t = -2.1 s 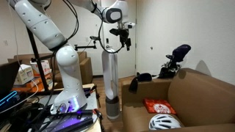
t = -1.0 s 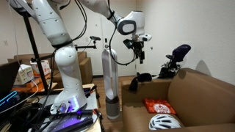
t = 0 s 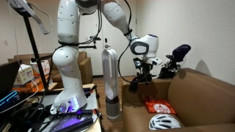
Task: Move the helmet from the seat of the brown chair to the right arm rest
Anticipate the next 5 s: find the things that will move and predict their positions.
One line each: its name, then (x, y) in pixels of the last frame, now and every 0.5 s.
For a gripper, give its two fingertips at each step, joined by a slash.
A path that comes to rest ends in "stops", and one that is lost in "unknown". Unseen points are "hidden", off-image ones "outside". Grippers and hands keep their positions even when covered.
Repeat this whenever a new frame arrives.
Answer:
gripper: (146, 85)/(144, 78) (150, 103)/(148, 96) (152, 101)/(149, 94) (161, 116)/(158, 108) (169, 123)/(165, 115) (170, 127)/(167, 118) (173, 128)/(170, 119) (170, 128)/(168, 119) (169, 129)/(167, 119) (165, 130)/(163, 120) (166, 130)/(163, 120)

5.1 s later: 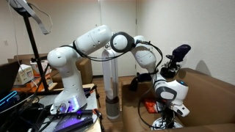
white bicycle helmet: (167, 126) (167, 126) (167, 126) (167, 126) (168, 126) (168, 126) (169, 126) (171, 124) (174, 117) (171, 110) (171, 116)
gripper: (166, 130)/(163, 120) (166, 129)/(164, 121) (169, 129)/(166, 121) (170, 129)/(167, 118) (172, 131)/(168, 120) outside/(168, 123) (171, 131)/(169, 124) (174, 127)/(172, 119) (175, 115)/(172, 108) (174, 104)/(171, 98) (176, 101)/(173, 95)

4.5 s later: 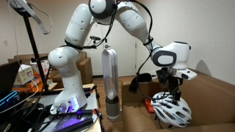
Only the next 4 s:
white bicycle helmet: (171, 109) (171, 116) (172, 123) (172, 129) (171, 129) stops
gripper: (174, 104)/(171, 97) (176, 102)/(173, 95) (175, 115)/(173, 106) (170, 125)/(167, 115) (169, 126)/(166, 116) (168, 128)/(164, 115) (171, 127)/(167, 113) (171, 115)/(166, 102) (161, 91)/(156, 82)

